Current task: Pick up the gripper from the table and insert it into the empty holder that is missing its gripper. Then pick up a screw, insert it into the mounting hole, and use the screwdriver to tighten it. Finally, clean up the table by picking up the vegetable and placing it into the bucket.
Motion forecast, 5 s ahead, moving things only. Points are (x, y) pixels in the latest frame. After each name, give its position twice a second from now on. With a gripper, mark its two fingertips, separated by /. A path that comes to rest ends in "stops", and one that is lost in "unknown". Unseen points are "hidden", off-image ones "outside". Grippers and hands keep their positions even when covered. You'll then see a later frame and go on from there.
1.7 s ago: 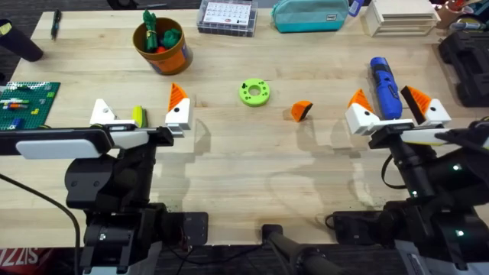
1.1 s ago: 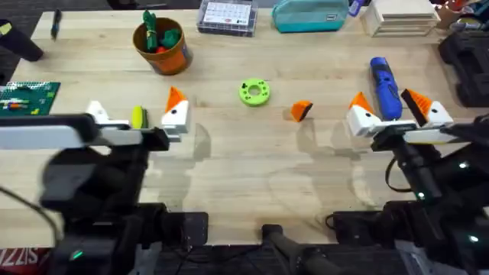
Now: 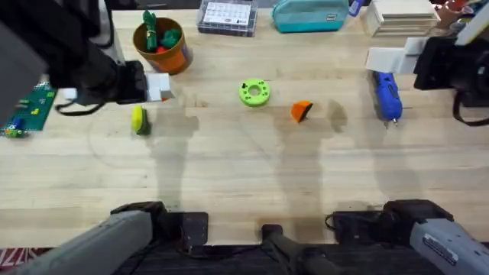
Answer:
left gripper: (103, 99)/(166, 99) (107, 106)/(168, 105) (111, 113)/(170, 112) (117, 118)/(174, 116) (128, 115)/(185, 111) (139, 112)/(196, 105) (145, 103)/(206, 104) (175, 100)/(234, 130) (195, 100)/(250, 147) stops
right gripper: (368, 64)/(427, 64) (368, 64)/(427, 64) (368, 64)/(427, 64) (368, 64)/(427, 64) (368, 64)/(427, 64) (368, 64)/(427, 64) (368, 64)/(427, 64) (368, 64)/(427, 64) (368, 64)/(427, 64) (358, 69)/(416, 68) (341, 77)/(398, 75)

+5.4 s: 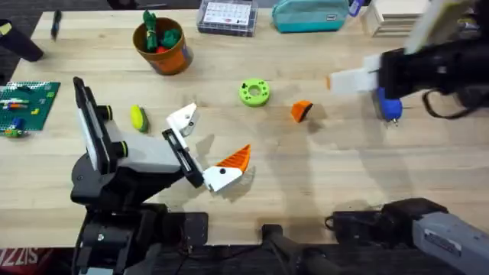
orange gripper finger with black pad: (302, 111) (302, 111) (302, 111) hidden hidden (290, 87) (258, 87) (236, 98) (215, 109) (216, 112) (215, 114)
right gripper: (328, 83)/(384, 80) (294, 112)/(342, 94) (289, 119)/(324, 95) (292, 118)/(310, 103) (294, 102)/(304, 99) (286, 86)/(296, 90) (255, 82)/(264, 93) (236, 92)/(244, 105) (216, 103)/(224, 118) (216, 105)/(224, 121) (214, 108)/(223, 123)

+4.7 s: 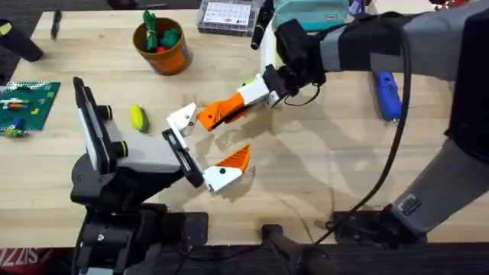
orange gripper finger with black pad: (217, 112) (213, 115) (212, 114) (210, 113) (208, 112) (201, 114) (194, 115) (191, 115) (192, 116) (196, 118) (201, 119)
left gripper: (196, 104)/(250, 144) (193, 102)/(248, 142) (194, 103)/(249, 143) (195, 103)/(249, 143) (194, 103)/(249, 142) (190, 102)/(246, 139) (186, 100)/(244, 135) (184, 100)/(242, 131) (188, 101)/(242, 131) (203, 104)/(245, 135) (218, 108)/(248, 140)
right gripper: (216, 106)/(225, 121) (213, 108)/(222, 124) (212, 107)/(221, 123) (210, 106)/(219, 122) (208, 105)/(217, 121) (200, 106)/(210, 122) (192, 107)/(202, 123) (187, 107)/(197, 123) (185, 108)/(197, 124) (185, 111)/(200, 128) (186, 114)/(204, 132)

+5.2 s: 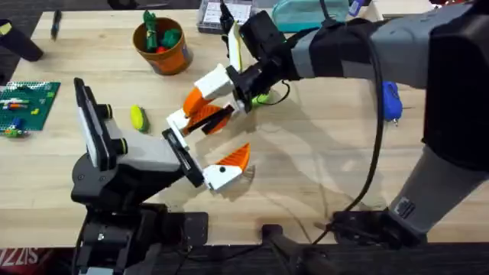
right gripper: (186, 115)/(206, 134) (219, 102)/(244, 110) (253, 89)/(282, 87) (258, 84)/(286, 73) (240, 94)/(260, 78) (241, 89)/(253, 79) (241, 89)/(250, 82) (242, 88)/(247, 84) (242, 88)/(246, 84) (243, 85)/(246, 81) (245, 70)/(249, 66)

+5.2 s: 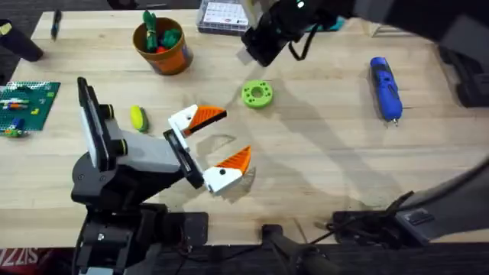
right gripper: (247, 61)/(251, 58) (215, 80)/(219, 77) (200, 99)/(204, 96) (186, 118)/(189, 115) (185, 121)/(189, 117) (186, 120)/(189, 117) (186, 120)/(190, 117) (186, 120)/(190, 117) (186, 120)/(190, 117) (186, 120)/(190, 117) (184, 125)/(194, 113)

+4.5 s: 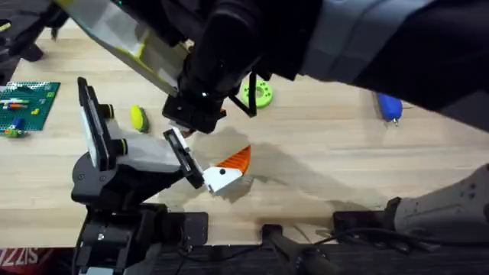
orange gripper finger with black pad: (204, 119) (204, 119) (204, 119) (205, 120) (210, 126) (214, 132) stops
left gripper: (226, 112)/(251, 144) (226, 112)/(251, 144) (226, 112)/(251, 144) (227, 113)/(250, 143) (232, 119)/(244, 136) (236, 124)/(239, 129) stops
right gripper: (186, 120)/(190, 117) (184, 125)/(194, 113) (182, 131)/(197, 110) (186, 131)/(208, 102) (220, 108)/(249, 79) (254, 85)/(290, 55) (305, 86)/(355, 69) (362, 94)/(410, 96) (374, 77)/(418, 78) (368, 79)/(410, 78) (363, 80)/(402, 78)

